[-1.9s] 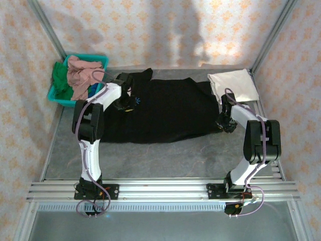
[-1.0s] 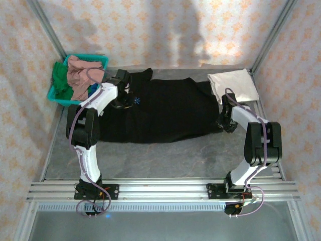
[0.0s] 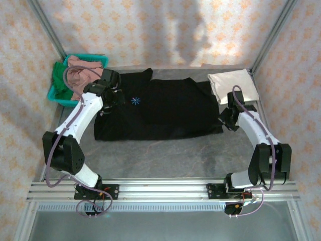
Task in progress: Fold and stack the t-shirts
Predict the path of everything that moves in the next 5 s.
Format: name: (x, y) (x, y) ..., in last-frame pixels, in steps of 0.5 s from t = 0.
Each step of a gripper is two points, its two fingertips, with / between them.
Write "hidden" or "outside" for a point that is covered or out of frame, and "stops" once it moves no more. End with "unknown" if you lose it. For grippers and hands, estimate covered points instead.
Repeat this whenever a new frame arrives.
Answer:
robot's left gripper: (118, 101)/(118, 101) (111, 94)/(111, 94) (117, 89)/(117, 89) (117, 92)/(117, 92) (108, 103)/(108, 103) (107, 114)/(107, 114) (111, 103)/(111, 103) (107, 102)/(118, 101) (96, 132)/(108, 128) (94, 135)/(100, 132) (103, 138)/(111, 135)
robot's right gripper: (226, 123)/(226, 123) (226, 109)/(226, 109) (221, 109)/(221, 109) (220, 110)/(220, 110) (222, 119)/(222, 119) (226, 125)/(226, 125) (224, 117)/(224, 117) (225, 113)/(229, 116) (202, 127)/(206, 128) (207, 128)/(211, 130) (208, 128)/(211, 130)

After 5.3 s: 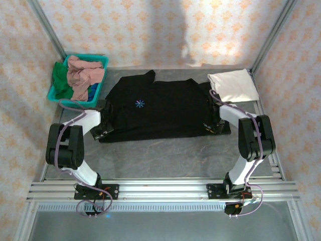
robot's left gripper: (102, 135)/(102, 135) (93, 143)/(99, 140) (120, 108)/(130, 105) (130, 105)/(131, 105) (128, 134)/(132, 133) (119, 129)/(125, 128) (122, 134)/(125, 132) (121, 138)/(124, 137) (121, 137)/(123, 137) (119, 135)/(121, 134) (111, 114)/(118, 111)
robot's right gripper: (210, 129)/(212, 130) (212, 136)/(215, 138) (179, 108)/(186, 110) (160, 113)/(167, 114) (157, 115)/(161, 116) (142, 121)/(147, 121) (144, 129)/(151, 127) (134, 121)/(142, 118) (134, 126)/(138, 125) (137, 122)/(137, 122) (151, 104)/(151, 104)

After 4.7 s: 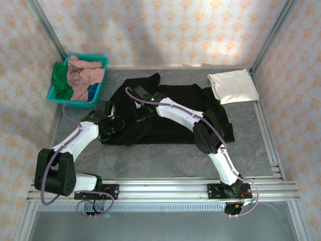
black t-shirt: (165, 113) (166, 112) (166, 112) (166, 112) (166, 112) (162, 114) (158, 116) (156, 117) stops
robot's left gripper: (119, 127)/(122, 125) (110, 109)/(117, 106) (114, 128)/(121, 126) (107, 138)/(110, 136) (105, 136)/(112, 133) (101, 132)/(101, 132) (94, 144)/(94, 144) (102, 127)/(110, 124) (106, 134)/(114, 130) (114, 116)/(124, 113) (125, 109)/(127, 109)
robot's right gripper: (138, 116)/(138, 116) (163, 99)/(163, 99) (159, 102)/(162, 102) (173, 116)/(181, 117) (183, 131)/(190, 132) (190, 133)/(197, 135) (199, 135)/(206, 137) (192, 126)/(199, 128) (200, 128)/(206, 131) (197, 125)/(204, 128) (193, 122)/(200, 125)

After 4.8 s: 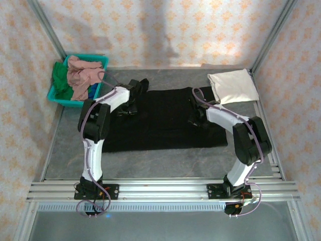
black t-shirt: (157, 119) (157, 119) (157, 119) (157, 120) (157, 127) (156, 128) (156, 128) (156, 129) (156, 134) stops
robot's left gripper: (121, 114)/(129, 113) (124, 107)/(124, 107) (110, 110)/(121, 108) (119, 129)/(131, 127) (114, 133)/(130, 130) (122, 86)/(137, 83) (124, 93)/(132, 92) (126, 89)/(126, 89) (128, 125)/(130, 125) (121, 114)/(133, 112) (119, 114)/(127, 112)
robot's right gripper: (193, 122)/(200, 125) (193, 122)/(199, 125) (191, 115)/(198, 118) (192, 104)/(198, 106) (195, 116)/(202, 118) (206, 94)/(214, 98) (206, 102)/(211, 104) (207, 105)/(207, 105) (208, 117)/(214, 120) (203, 98)/(209, 101) (204, 104)/(205, 105)

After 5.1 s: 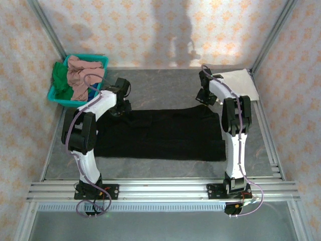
robot's left gripper: (122, 113)/(124, 112) (118, 106)/(118, 106) (114, 130)/(114, 130) (109, 107)/(109, 107) (108, 115)/(108, 115) (107, 136)/(109, 135) (105, 134)/(115, 130) (129, 130)/(139, 130) (132, 140)/(139, 140) (129, 127)/(133, 127) (129, 123)/(129, 123)
robot's right gripper: (205, 104)/(205, 104) (214, 103)/(214, 103) (216, 125)/(217, 125) (220, 123)/(220, 123) (219, 121)/(219, 121) (218, 130)/(221, 131) (218, 131)/(222, 133) (218, 131)/(221, 133) (219, 121)/(223, 123) stops

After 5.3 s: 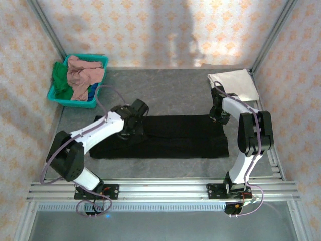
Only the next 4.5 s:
black t-shirt: (159, 137) (159, 137) (159, 138) (162, 137) (166, 135) (171, 129) (176, 124) (176, 123) (170, 124) (165, 123)
robot's left gripper: (134, 131)/(134, 131) (133, 151)/(141, 150) (120, 137)/(133, 134) (114, 129)/(125, 126) (110, 128)/(121, 125) (128, 104)/(136, 102) (140, 91)/(151, 87) (142, 108)/(150, 105) (150, 93)/(158, 91) (156, 89)/(166, 86)
robot's right gripper: (216, 121)/(220, 122) (207, 118)/(212, 120) (193, 118)/(198, 119) (206, 120)/(210, 122) (213, 119)/(217, 121) (203, 122)/(207, 124) (197, 132)/(202, 133) (189, 130)/(194, 131) (167, 139)/(172, 139) (170, 137)/(174, 138)

